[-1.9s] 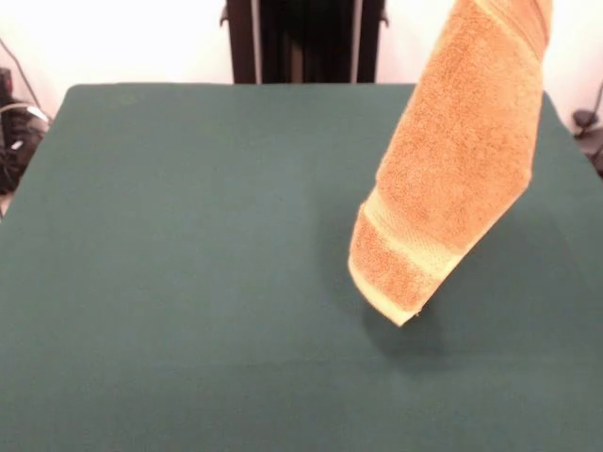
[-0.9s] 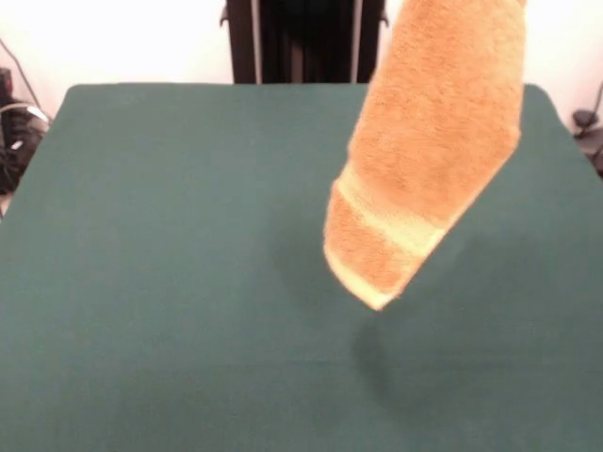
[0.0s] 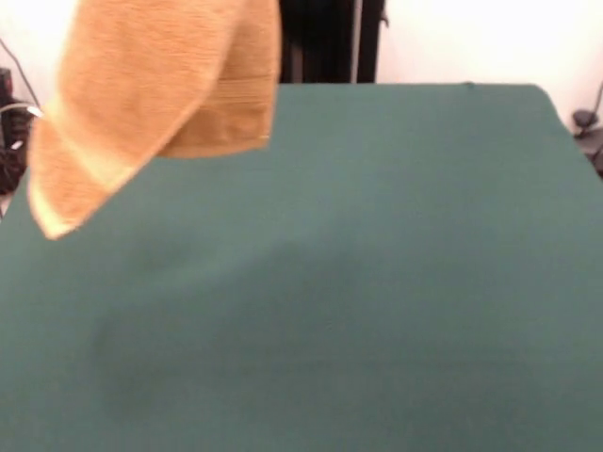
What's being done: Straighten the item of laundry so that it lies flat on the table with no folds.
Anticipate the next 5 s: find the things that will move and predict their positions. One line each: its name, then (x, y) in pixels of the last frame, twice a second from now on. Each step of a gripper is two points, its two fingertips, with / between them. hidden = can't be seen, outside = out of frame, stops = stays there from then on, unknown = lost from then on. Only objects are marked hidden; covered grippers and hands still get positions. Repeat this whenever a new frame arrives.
orange towel: (160, 38) (111, 54) (129, 111) (133, 169) (153, 205) (177, 238) (170, 241) (136, 219) (130, 169) (156, 58) (151, 13)
gripper: outside outside outside outside (162, 41)/(162, 41) (214, 96)/(214, 96) (207, 111)/(207, 111) (108, 91)/(108, 91) outside outside outside

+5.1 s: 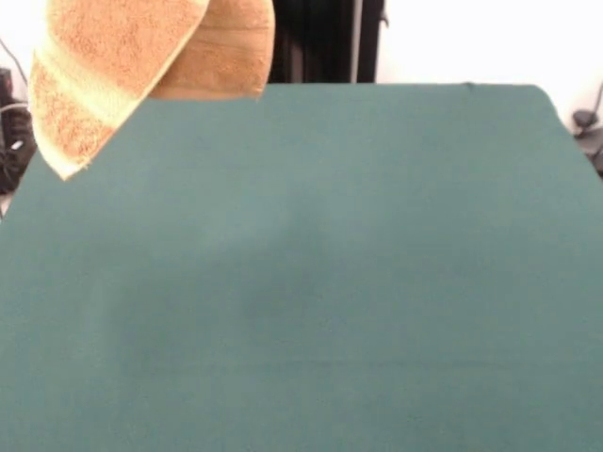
orange towel: (148, 8) (130, 2) (137, 2) (146, 22) (121, 59) (135, 108) (149, 127) (160, 142) (171, 157) (179, 178) (182, 206)
gripper: outside outside outside outside outside outside outside outside (182, 28)/(182, 28) (196, 74)/(196, 74) (205, 130)/(205, 130)

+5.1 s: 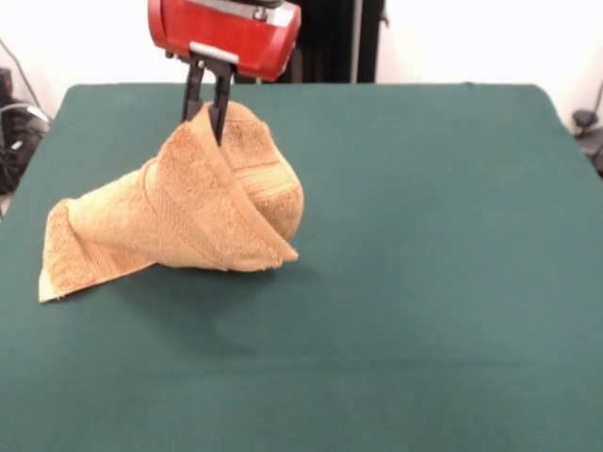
orange towel: (183, 212) (177, 221) (167, 243) (169, 265) (169, 278) (171, 290) (173, 301) (175, 312) (175, 325) (174, 352) (175, 379)
gripper: (203, 139)/(203, 139) (189, 154)/(189, 154) (161, 159)/(161, 159) (159, 173)/(159, 173) (170, 194)/(170, 194) (175, 215)/(175, 215) (177, 237)/(177, 237) (179, 256)/(179, 256) (187, 278)/(187, 278) (208, 334)/(208, 334) (212, 357)/(212, 357)

